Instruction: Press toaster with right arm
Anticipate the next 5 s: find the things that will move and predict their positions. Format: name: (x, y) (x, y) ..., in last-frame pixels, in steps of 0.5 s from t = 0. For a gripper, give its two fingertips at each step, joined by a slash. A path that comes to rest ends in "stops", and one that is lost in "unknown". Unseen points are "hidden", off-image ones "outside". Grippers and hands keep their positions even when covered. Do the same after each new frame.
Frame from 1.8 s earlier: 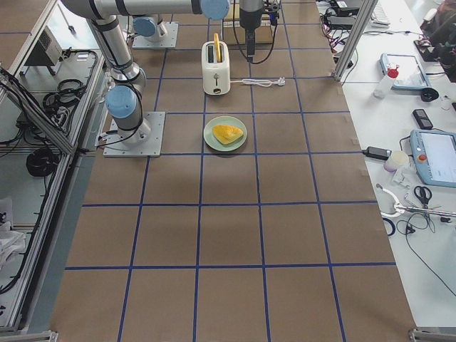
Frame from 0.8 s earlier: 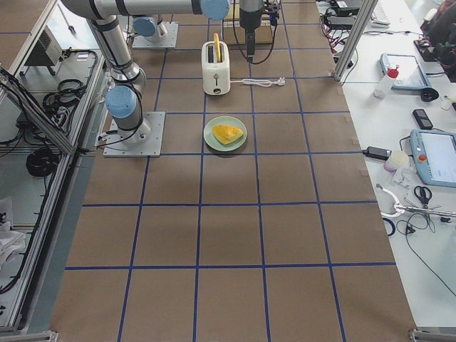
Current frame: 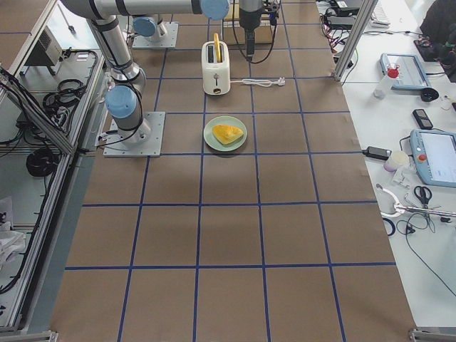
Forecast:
robot gripper: (249, 62)/(249, 61) (237, 64)/(237, 62) (226, 68)/(226, 67) (220, 71)/(220, 69) (218, 68)/(219, 67) (218, 71)/(220, 70) (219, 74)/(221, 73) (219, 76)/(220, 75) (218, 77)/(219, 76) (217, 79)/(219, 78) (217, 81)/(218, 80)

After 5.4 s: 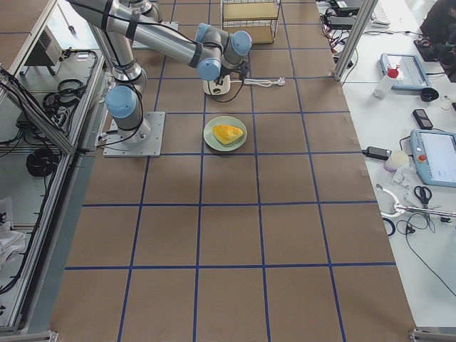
robot gripper: (217, 83)/(218, 82) (217, 85)/(218, 84) (218, 86)/(219, 85) (219, 87)/(221, 86) (227, 76)/(229, 76) (240, 71)/(241, 70) (253, 66)/(253, 65) (262, 63)/(262, 62) (260, 63)/(260, 61) (258, 62)/(258, 61) (256, 62)/(256, 61)

